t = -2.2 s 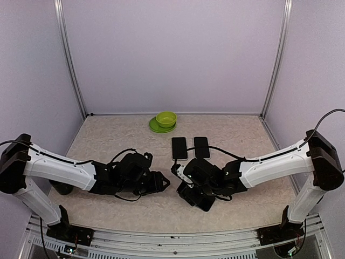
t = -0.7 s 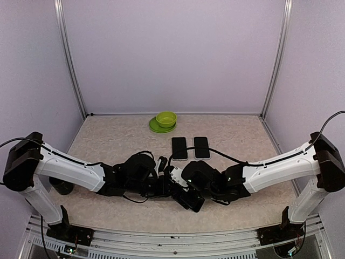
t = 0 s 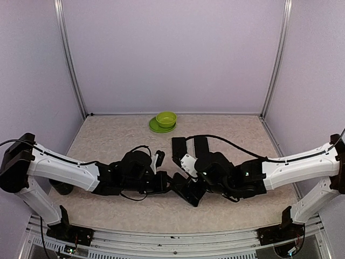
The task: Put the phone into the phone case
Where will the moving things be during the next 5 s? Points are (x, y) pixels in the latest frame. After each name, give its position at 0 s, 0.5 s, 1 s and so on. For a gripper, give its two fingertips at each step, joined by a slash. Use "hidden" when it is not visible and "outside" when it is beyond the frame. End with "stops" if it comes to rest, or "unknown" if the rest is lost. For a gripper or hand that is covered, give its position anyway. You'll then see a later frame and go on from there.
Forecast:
black smartphone: (187, 190) (179, 180) (167, 166) (166, 161) (169, 160) (171, 160) (173, 161) (175, 162) stops
robot's left gripper: (176, 185)/(177, 184) (166, 179)/(168, 179) (151, 165)/(152, 165) (149, 161)/(149, 161) (151, 160)/(152, 160) (153, 160)/(153, 160) (155, 161)/(155, 161) (156, 162)/(156, 162) (157, 162)/(157, 162) (156, 160)/(156, 160) (142, 156)/(145, 152)
robot's right gripper: (175, 187)/(192, 167) (189, 165)/(211, 151) (195, 158)/(214, 152) (181, 168)/(195, 162) (171, 172)/(181, 167) (170, 171)/(176, 167) (171, 172)/(175, 169) (176, 173)/(179, 168) (175, 171)/(177, 168) (177, 166)/(177, 166) (177, 167)/(178, 166)

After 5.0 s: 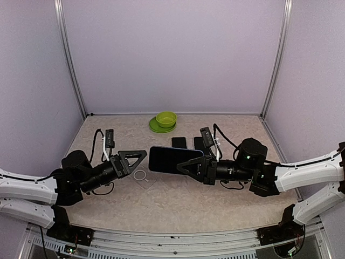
black smartphone: (176, 161) (179, 164) (181, 168) (184, 170) (185, 170) (183, 169) (185, 173) (188, 178) (184, 180) (180, 181) (178, 181)
clear phone case with white ring: (140, 175) (140, 175) (140, 175) (141, 176) (143, 176) (154, 181) (164, 184) (170, 186) stops
robot's left gripper: (142, 156)/(145, 152) (122, 154)/(131, 147) (115, 155)/(127, 147) (124, 163)/(136, 157) (128, 166)/(139, 160) (137, 173)/(148, 168) (146, 180)/(156, 175) (152, 184)/(162, 179) stops
robot's right gripper: (177, 167)/(178, 166) (180, 169)/(181, 169) (182, 173)/(183, 173) (184, 175)/(185, 174) (185, 175)/(186, 174) (183, 174)/(184, 173) (186, 175)/(188, 175) (187, 183)/(188, 183) (181, 183)/(182, 183) (179, 183)/(180, 183) (178, 184)/(179, 184)

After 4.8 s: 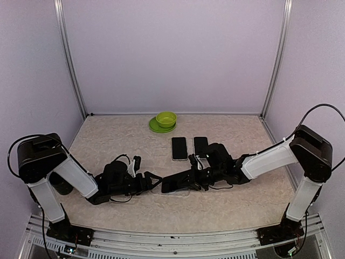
black smartphone: (178, 181) (176, 182) (174, 182) (172, 182) (171, 182) (172, 182) (174, 184) (174, 183) (172, 184) stops
robot's left gripper: (152, 185)/(162, 180) (152, 185)/(162, 180) (152, 185)/(162, 180) (154, 186)/(163, 181) (153, 186)/(163, 181) (153, 185)/(163, 180) (154, 187)/(164, 182) (153, 188)/(163, 183) (156, 189)/(165, 185) (158, 190)/(166, 187) (158, 191)/(164, 188)
robot's right gripper: (178, 184)/(179, 184) (177, 185)/(178, 185) (174, 185)/(175, 186) (172, 185)/(173, 186) (172, 185)/(172, 186) (171, 185)/(172, 186) (174, 187)/(175, 188) (175, 186)/(175, 187) (174, 186)/(174, 187) (171, 188)/(172, 189) (171, 189)/(171, 190)

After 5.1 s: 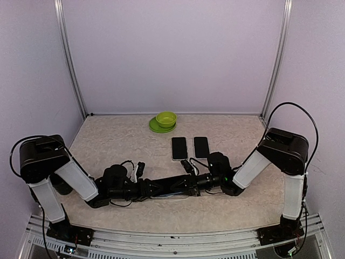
black smartphone: (170, 186) (170, 186) (170, 185) (171, 185) (168, 181) (166, 178) (164, 175) (164, 175) (168, 177) (171, 180) (172, 181)
clear phone case with white ring: (170, 189) (170, 189) (170, 188) (171, 187) (168, 183) (166, 179) (164, 176) (164, 175) (168, 177) (171, 180) (172, 181)
robot's left gripper: (158, 191)/(163, 188) (159, 190)/(162, 188) (160, 189)/(162, 187) (161, 187)/(162, 186) (159, 185)/(160, 184) (156, 180)/(157, 179) (153, 177)/(154, 177) (153, 175)/(154, 175) (156, 177)/(156, 177) (159, 181)/(159, 181) (160, 181)/(160, 181)
robot's right gripper: (171, 189)/(171, 190) (171, 189)/(172, 191) (171, 189)/(172, 191) (172, 188)/(173, 190) (173, 188)/(176, 191) (177, 185)/(180, 187) (186, 174)/(191, 176) (189, 174)/(195, 175) (191, 175)/(193, 174) (195, 177)/(192, 175) (194, 179)/(191, 178)

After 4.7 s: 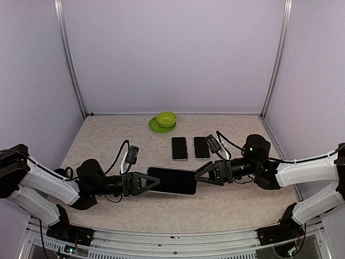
black smartphone: (172, 181) (172, 182) (174, 182) (174, 181) (174, 181) (174, 180) (173, 180) (172, 180) (170, 178) (166, 173) (164, 171)
clear phone case with white ring: (172, 181) (172, 182) (174, 182) (174, 181) (174, 181) (174, 180) (173, 180) (172, 180) (170, 178) (166, 173) (164, 171)
robot's left gripper: (160, 181)/(159, 181) (160, 182)/(160, 182) (162, 182)/(161, 182) (162, 182)/(161, 182) (162, 180)/(162, 180) (162, 179)/(162, 179) (162, 178)/(161, 178) (161, 179)/(161, 179) (159, 177)/(159, 177) (155, 173)/(155, 173) (153, 172)/(153, 172)
robot's right gripper: (195, 178)/(192, 176) (193, 180)/(191, 179) (192, 180)/(191, 179) (191, 180)/(191, 180) (191, 177)/(191, 177) (192, 177)/(192, 176) (197, 177)/(196, 175) (194, 177)/(194, 177) (194, 176)/(194, 174) (186, 186)/(187, 184) (183, 182)/(183, 182)

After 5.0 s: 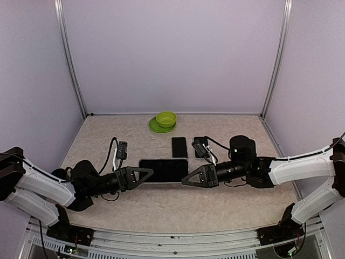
black smartphone: (163, 170) (164, 177) (170, 188) (176, 195) (178, 201) (180, 208) (179, 201) (186, 184) (185, 172) (181, 168) (172, 175)
clear phone case with white ring: (163, 171) (164, 177) (170, 188) (176, 195) (178, 201) (180, 208) (179, 201) (186, 184) (185, 172) (181, 168) (172, 175)
robot's left gripper: (153, 171)/(153, 172) (153, 176)/(154, 176) (160, 186)/(160, 186) (167, 191)/(167, 192) (168, 197)/(169, 198) (169, 203)/(169, 205) (165, 187)/(169, 194) (150, 172)/(156, 177) (154, 171)/(159, 173) (161, 174)/(164, 175) (167, 173)/(168, 173)
robot's right gripper: (182, 182)/(182, 182) (186, 178)/(191, 172) (191, 184)/(197, 173) (187, 199)/(190, 189) (186, 205)/(187, 196) (184, 210)/(184, 208) (183, 202)/(183, 201) (191, 185)/(192, 184) (190, 175)/(190, 175) (185, 173)/(185, 173) (175, 180)/(176, 180)

